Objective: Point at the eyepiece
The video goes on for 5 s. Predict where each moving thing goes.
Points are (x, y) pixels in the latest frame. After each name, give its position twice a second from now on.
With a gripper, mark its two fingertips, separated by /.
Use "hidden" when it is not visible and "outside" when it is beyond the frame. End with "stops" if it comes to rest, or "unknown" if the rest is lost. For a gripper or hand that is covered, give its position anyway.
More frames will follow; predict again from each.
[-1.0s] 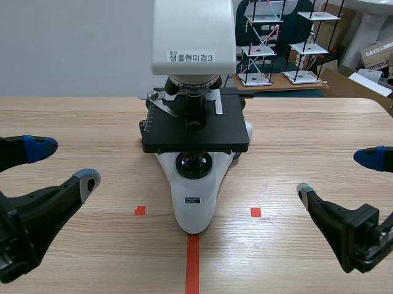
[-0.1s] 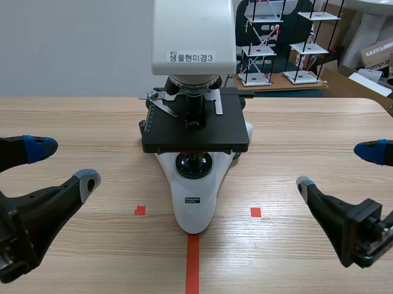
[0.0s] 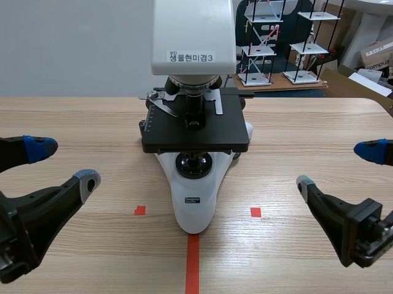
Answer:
robot's right gripper: (307, 179)/(360, 146) (307, 179)/(360, 146) (332, 153)/(356, 137) outside outside outside outside outside stops

